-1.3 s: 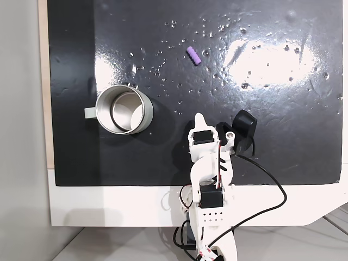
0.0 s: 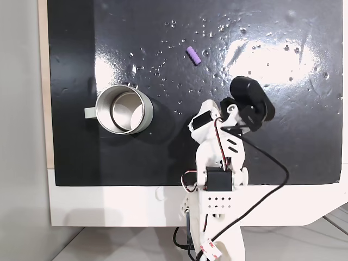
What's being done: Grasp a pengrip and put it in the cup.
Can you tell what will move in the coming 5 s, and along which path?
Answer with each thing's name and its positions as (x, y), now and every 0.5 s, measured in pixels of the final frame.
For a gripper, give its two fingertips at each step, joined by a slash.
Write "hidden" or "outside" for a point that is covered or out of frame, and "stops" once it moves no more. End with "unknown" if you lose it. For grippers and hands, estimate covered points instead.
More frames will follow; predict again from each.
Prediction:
gripper: (214, 100)/(214, 100) (213, 77)/(213, 77) (213, 58)/(211, 57) (204, 58)/(187, 61) (202, 55)/(186, 63) (199, 55)/(193, 58) (200, 61)/(200, 61) (189, 70)/(188, 70) (151, 89)/(150, 89) (120, 107)/(119, 106) (122, 110)/(93, 98)

